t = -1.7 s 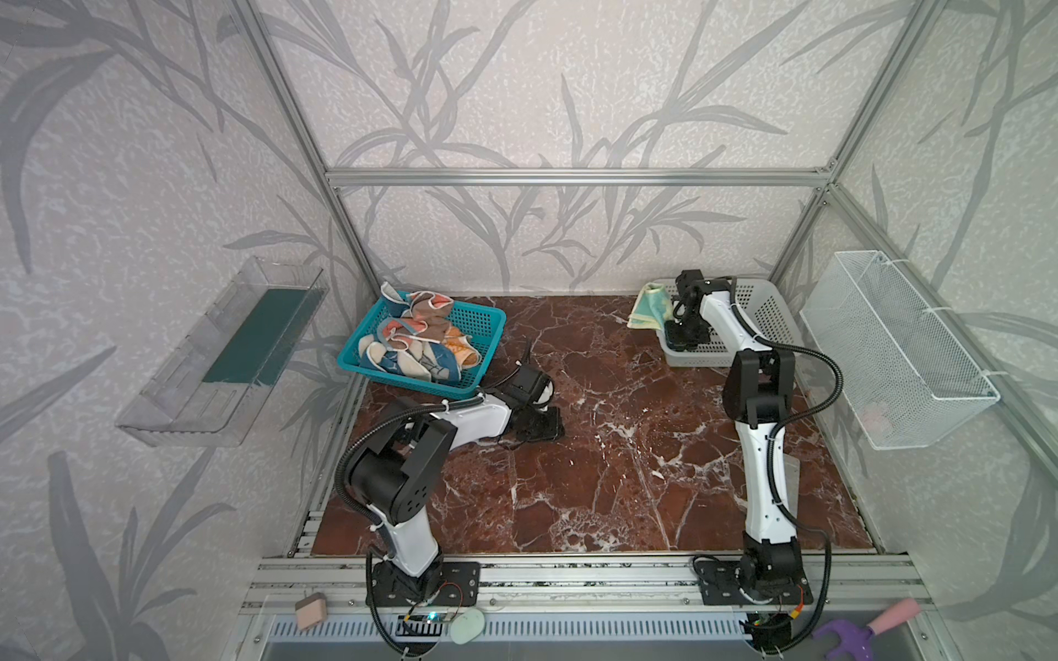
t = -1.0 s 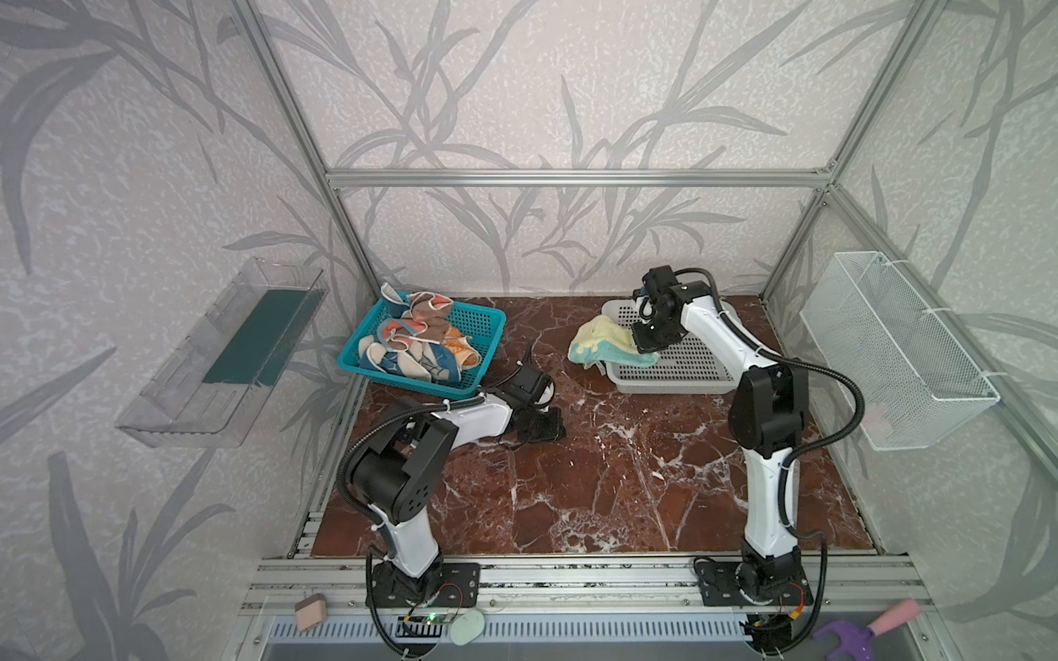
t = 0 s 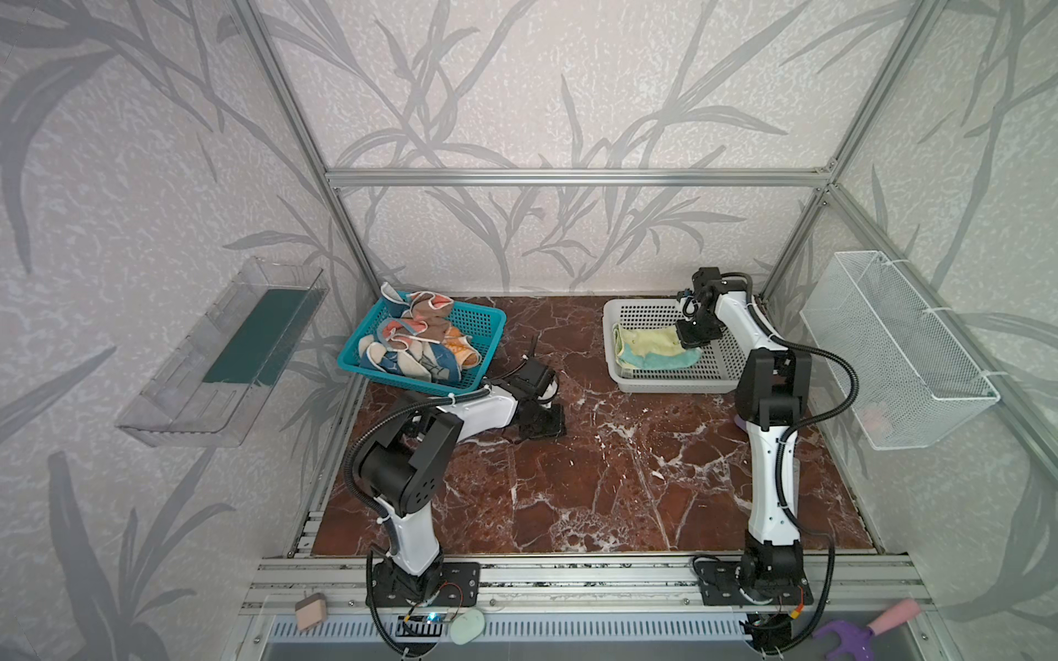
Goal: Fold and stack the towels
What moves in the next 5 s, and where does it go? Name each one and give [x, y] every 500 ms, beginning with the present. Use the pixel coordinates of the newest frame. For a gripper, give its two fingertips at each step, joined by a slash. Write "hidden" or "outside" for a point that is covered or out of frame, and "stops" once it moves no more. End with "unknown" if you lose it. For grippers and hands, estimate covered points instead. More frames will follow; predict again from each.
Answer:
yellow and teal towel: [656, 349] [662, 349] [668, 350] [671, 350] [670, 344] [670, 336] stops
orange rabbit-print towel: [453, 342] [455, 345] [457, 348] [458, 350] [464, 323] [450, 298] [502, 272] [570, 326] [602, 433] [594, 436] [581, 449]
robot's left gripper: [557, 434]/[566, 433] [549, 426]/[561, 425] [478, 331]/[497, 328] [454, 339]/[473, 335] [464, 325]/[464, 325] [429, 207]/[429, 207] [513, 167]/[513, 167] [544, 261]/[547, 260] [528, 398]/[542, 396] [572, 470]/[586, 472] [517, 493]/[531, 494]
robot's right gripper: [686, 346]/[687, 346] [696, 329]/[722, 326] [644, 335]/[672, 329] [585, 435]/[605, 426] [628, 410]/[646, 406] [642, 369]/[659, 366] [642, 348]/[659, 346] [659, 355]/[677, 353] [643, 451]/[660, 448] [609, 482]/[622, 478] [613, 455]/[627, 454]

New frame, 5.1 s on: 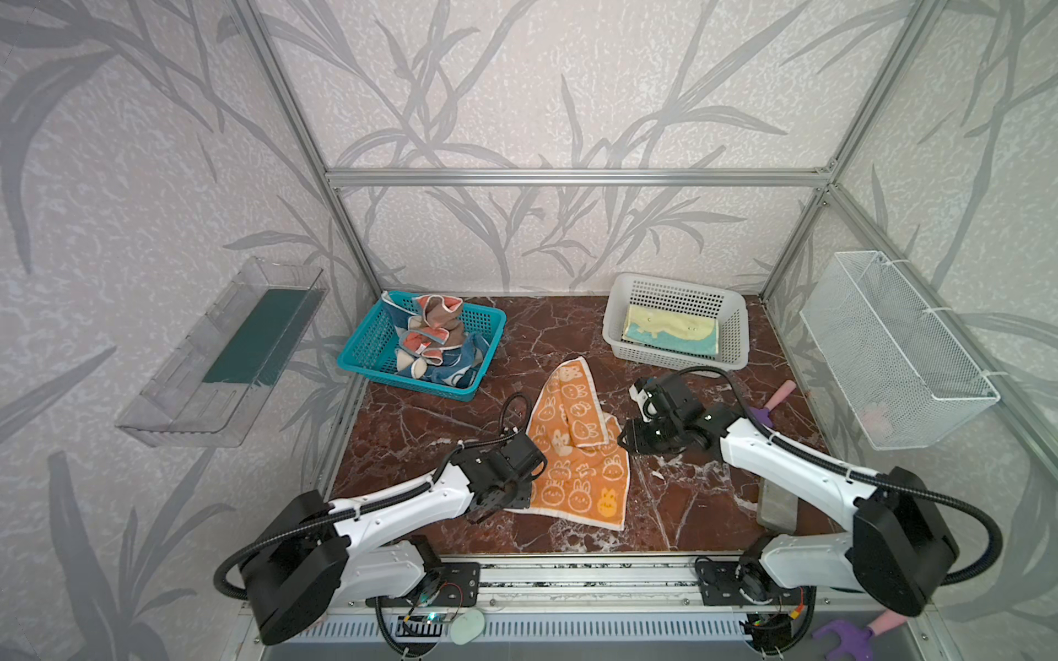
orange rabbit-print towel: [577, 454] [572, 458] [569, 459] [567, 469] [572, 469] [570, 468] [570, 468] [572, 458] [572, 434] [573, 415] [573, 430]
robot's left gripper: [506, 491]/[522, 492] [532, 432]/[548, 432] [546, 415]/[561, 415] [537, 386]/[551, 383] [582, 377]/[598, 382] [610, 395]/[625, 406] [615, 394]/[615, 394] [568, 354]/[568, 354] [550, 316]/[550, 316] [536, 305]/[536, 305] [527, 351]/[527, 351]
robot's right gripper: [617, 443]/[631, 442] [598, 447]/[613, 449] [598, 433]/[599, 433] [588, 450]/[589, 449] [617, 488]/[618, 487] [613, 482]/[614, 482] [613, 481]/[614, 481] [622, 459]/[623, 459] [626, 387]/[627, 387] [631, 342]/[632, 341] [629, 379]/[630, 379]

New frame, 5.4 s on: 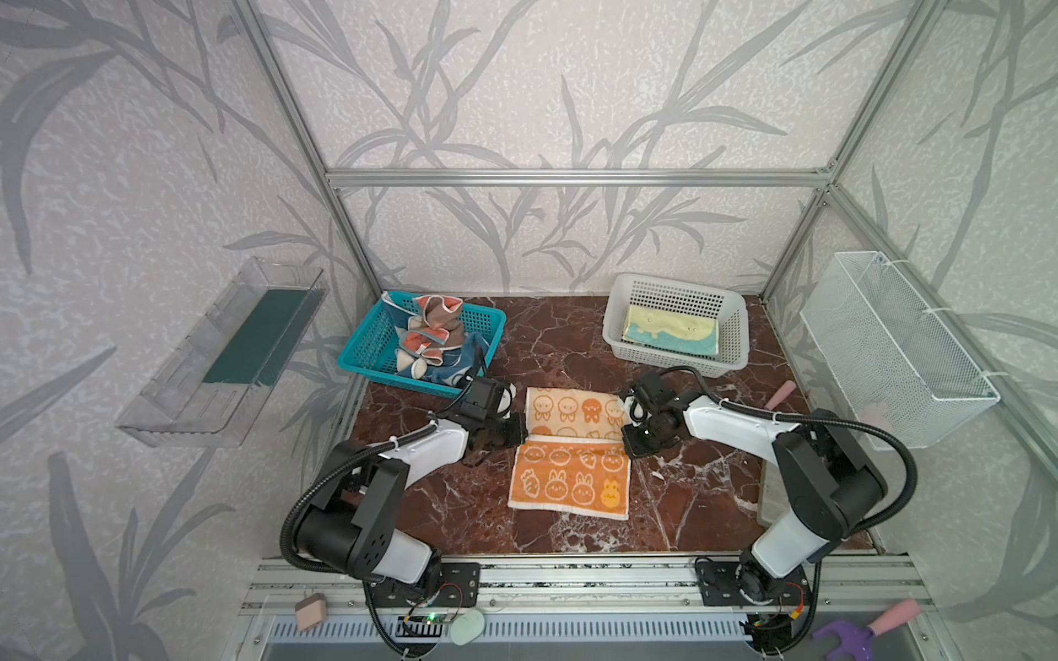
orange rabbit-print towel: [572, 453] [580, 433] [584, 436] [585, 441] [587, 452] [585, 443] [584, 433] [581, 439] [581, 442] [582, 444] [580, 460]
robot's left gripper: [526, 433]/[527, 433] [533, 421]/[533, 421] [529, 403]/[529, 403] [530, 449]/[530, 448] [533, 431]/[533, 431] [531, 459]/[532, 459] [531, 413]/[531, 413] [521, 471]/[521, 471] [515, 460]/[523, 457] [529, 457]/[538, 456] [538, 496]/[547, 496]
robot's right gripper: [627, 451]/[627, 450] [620, 407]/[621, 406] [630, 410]/[631, 409] [634, 454]/[635, 454] [637, 451]/[638, 451] [633, 470]/[633, 469] [634, 432]/[635, 432] [632, 485]/[633, 485] [634, 482]/[651, 477] [621, 477]/[634, 474] [619, 508]/[629, 504]

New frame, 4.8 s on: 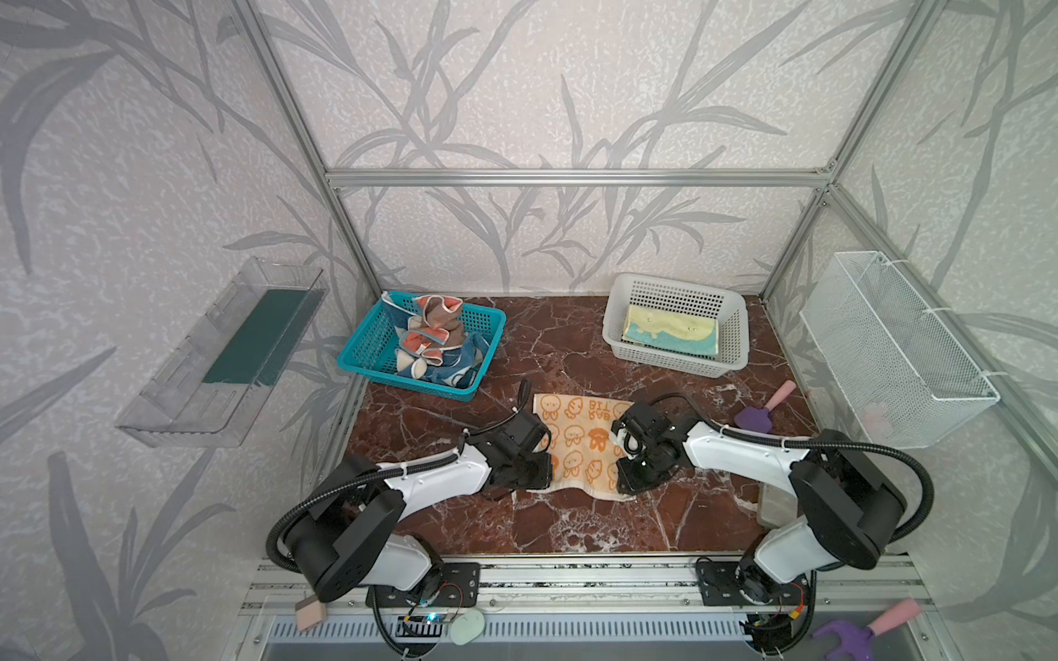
orange rabbit-print towel: [582, 446] [579, 468] [579, 468] [579, 468] [577, 465] [580, 449] [589, 424] [589, 427] [589, 433] stops
robot's left gripper: [543, 479]/[551, 479] [520, 489]/[532, 488] [526, 420]/[545, 417] [522, 416]/[539, 412] [533, 416]/[534, 416] [537, 396]/[537, 396] [544, 378]/[544, 378] [538, 411]/[538, 410] [539, 401]/[539, 401] [542, 426]/[542, 426] [543, 433]/[543, 433]
robot's right gripper: [619, 493]/[626, 491] [632, 473]/[645, 469] [638, 431]/[650, 432] [624, 423]/[639, 426] [624, 422]/[625, 422] [633, 400]/[633, 400] [636, 373]/[636, 373] [635, 407]/[636, 407] [638, 401]/[639, 401] [641, 416]/[642, 416] [644, 422]/[644, 422]

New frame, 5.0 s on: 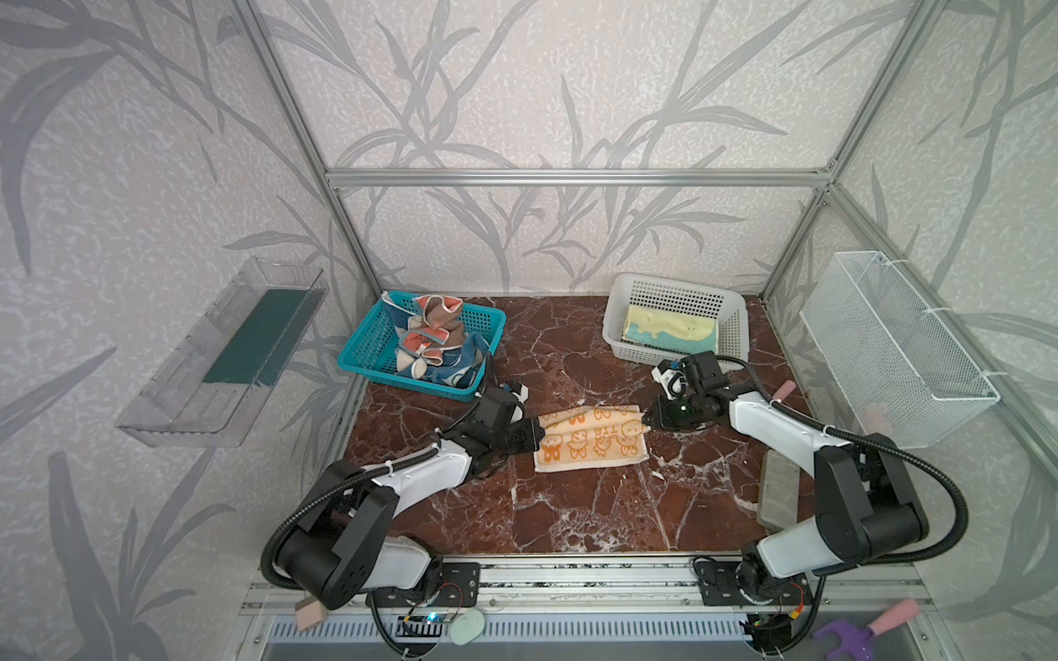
robot's left gripper: [542, 432]/[542, 432] [531, 445]/[544, 443] [523, 444]/[536, 442] [540, 453]/[544, 453] [542, 447]/[542, 447] [515, 468]/[529, 465] [539, 435]/[550, 434] [539, 465]/[548, 464] [564, 431]/[574, 432] [600, 453]/[609, 455] [600, 453]/[608, 454]
robot's right gripper: [644, 420]/[644, 420] [644, 436]/[657, 437] [643, 426]/[658, 428] [643, 439]/[653, 441] [645, 442]/[645, 442] [649, 464]/[663, 467] [619, 434]/[632, 434] [618, 463]/[630, 463] [634, 438]/[655, 440] [633, 448]/[653, 456] [621, 442]/[626, 444]

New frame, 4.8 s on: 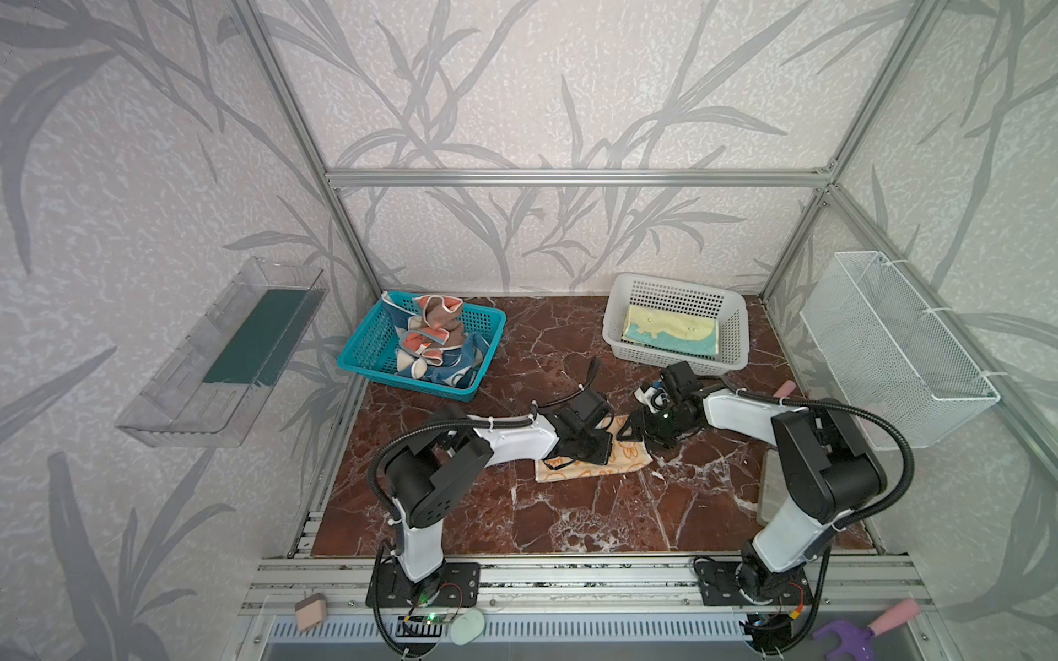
orange rabbit-print towel: [593, 449] [600, 425] [605, 327] [632, 309] [645, 317] [661, 323] [673, 322] [681, 330] stops
robot's left gripper: [601, 452]/[609, 454] [575, 449]/[585, 451] [549, 440]/[560, 441] [546, 445]/[556, 447] [545, 448]/[555, 449] [545, 448]/[555, 449] [546, 447]/[556, 449] [542, 442]/[552, 444] [493, 336]/[514, 336] [424, 303]/[450, 301] [442, 289]/[442, 289]
robot's right gripper: [618, 439]/[633, 446] [620, 407]/[623, 407] [611, 296]/[613, 296] [656, 312]/[658, 313] [672, 337]/[674, 338] [688, 322]/[690, 323] [702, 315]/[704, 316] [709, 320]/[729, 322] [689, 317]/[710, 317] [658, 384]/[678, 383] [651, 397]/[671, 397]

